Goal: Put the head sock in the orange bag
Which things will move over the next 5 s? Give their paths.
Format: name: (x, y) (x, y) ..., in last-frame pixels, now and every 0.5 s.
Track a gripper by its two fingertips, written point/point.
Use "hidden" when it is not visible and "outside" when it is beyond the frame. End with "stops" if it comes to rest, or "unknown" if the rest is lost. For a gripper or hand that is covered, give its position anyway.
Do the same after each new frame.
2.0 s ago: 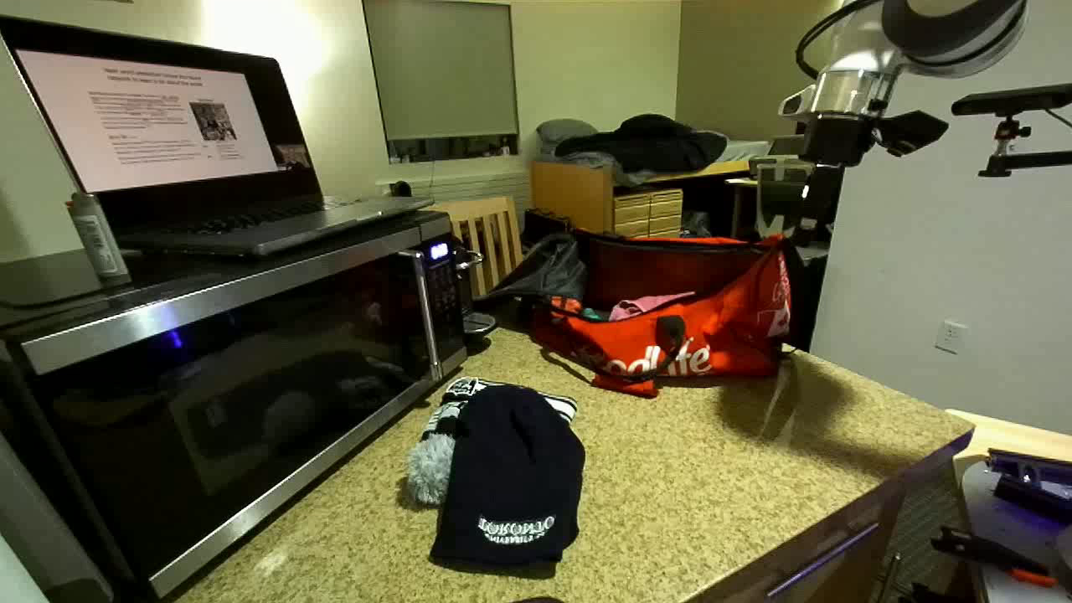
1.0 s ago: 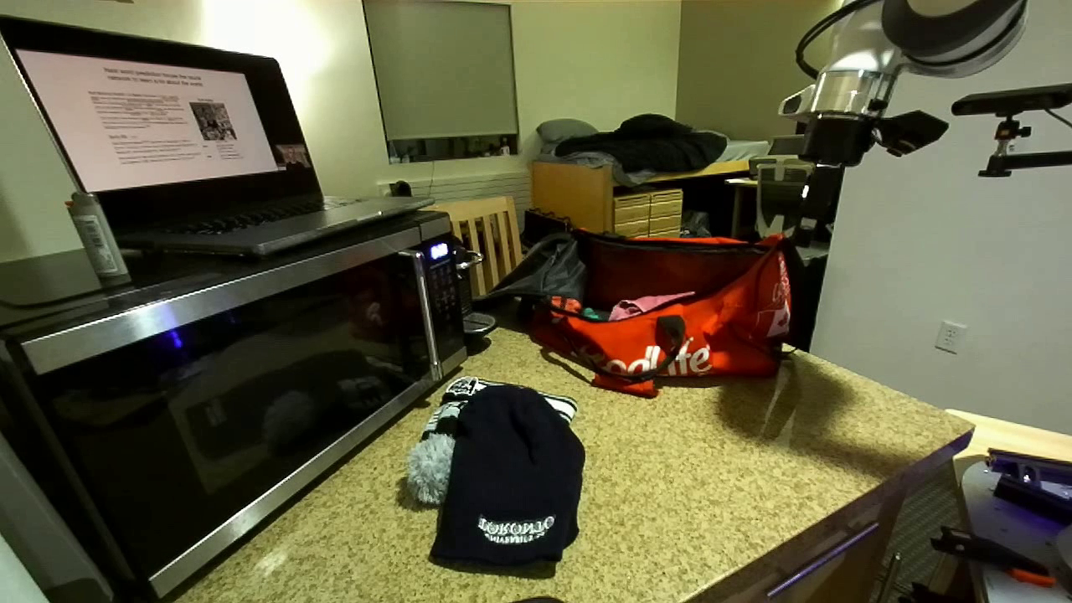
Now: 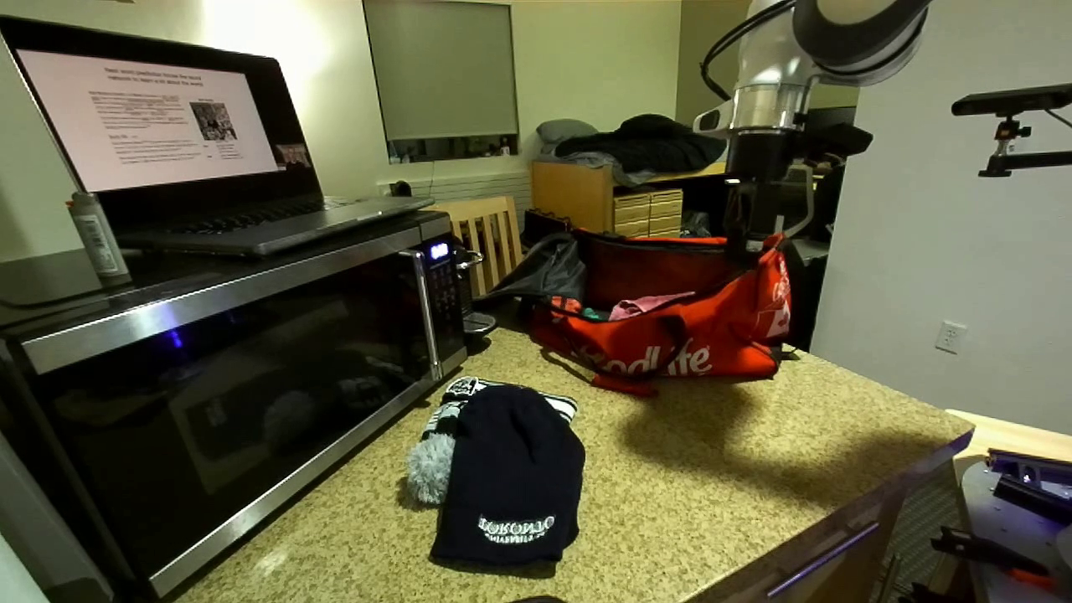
gripper: (733, 262)/(747, 271) (705, 266)/(720, 276) (681, 263)/(693, 273) (654, 273)/(666, 285) (634, 289)/(663, 300) (632, 285)/(663, 294) (631, 300)/(652, 314) (630, 300)/(651, 315) (620, 317)/(640, 333) (572, 348)/(587, 364) (539, 367)/(545, 386)

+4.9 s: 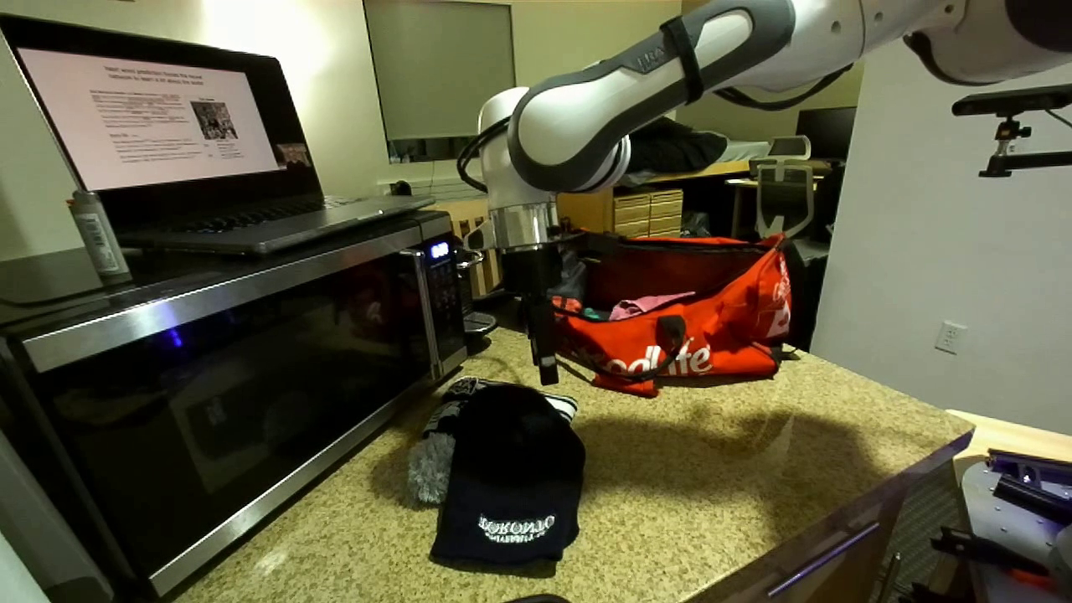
dark navy beanie: (511, 476) (511, 476) (511, 476) (511, 476) (516, 465) (533, 424) (537, 383) (546, 343) (563, 315) (582, 290) (600, 271)
gripper: (542, 364)/(550, 382) (527, 385)/(526, 406) (535, 391)/(531, 411) (534, 408)/(531, 418) (531, 404)/(530, 405) (535, 342)/(535, 343) (533, 293)/(532, 293) (545, 257)/(544, 257) (567, 232)/(566, 232) (586, 211)/(585, 211) (607, 190)/(605, 189)

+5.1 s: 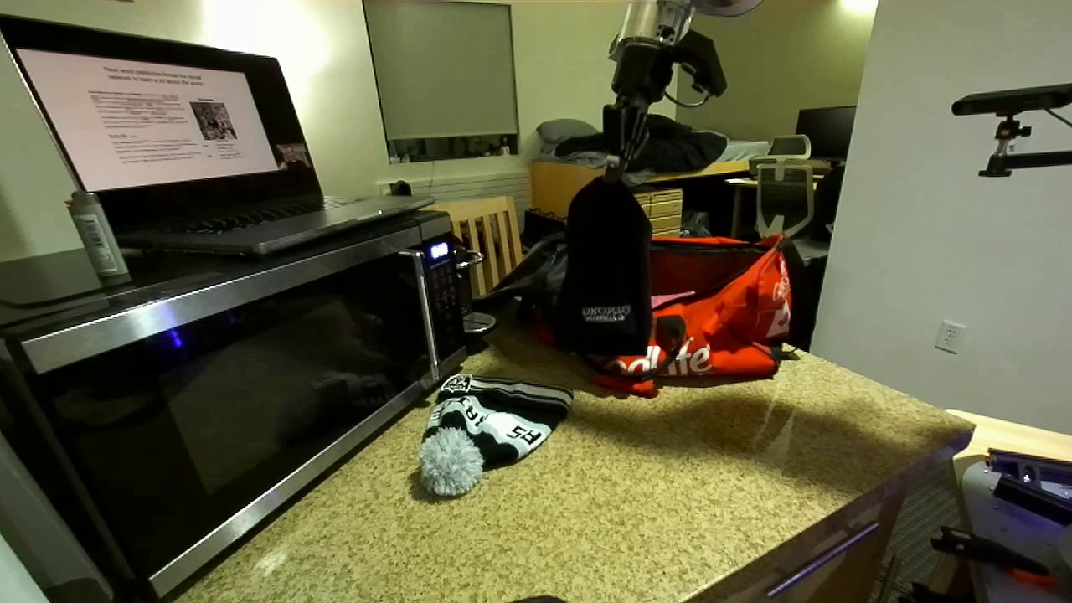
dark navy beanie: (605, 268) (612, 280) (600, 290) (596, 287) (592, 292) (590, 295) (591, 295) (587, 276) (585, 260) (587, 247) (589, 244)
gripper: (612, 187)/(610, 186) (614, 193)/(613, 192) (605, 196)/(604, 195) (599, 195)/(598, 194) (599, 196)/(598, 195) (599, 196)/(598, 195) (599, 196)/(598, 195) (595, 190)/(594, 189) (590, 176)/(589, 176) (592, 163)/(590, 163) (604, 157)/(602, 156)

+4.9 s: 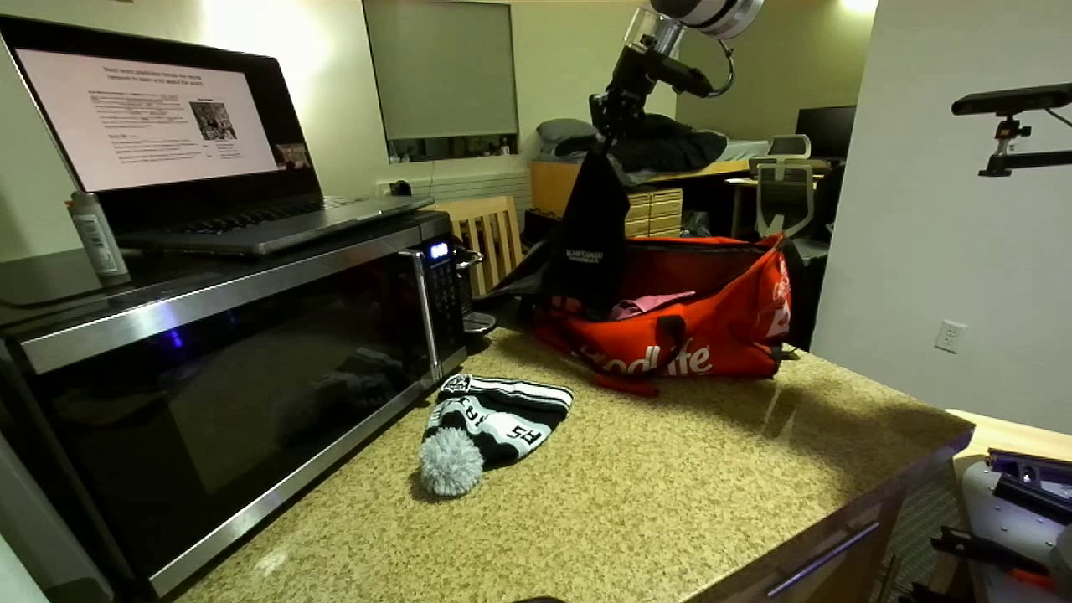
dark navy beanie: (588, 238) (593, 261) (599, 285) (600, 291) (601, 293) stops
gripper: (600, 157)/(599, 156) (611, 157)/(609, 157) (625, 161)/(605, 156) (639, 156)/(602, 146) (622, 151)/(583, 138) (607, 157)/(573, 143) (602, 180)/(572, 169) (598, 191)/(574, 181) (620, 181)/(599, 173) (643, 175)/(622, 172) (657, 174)/(637, 171)

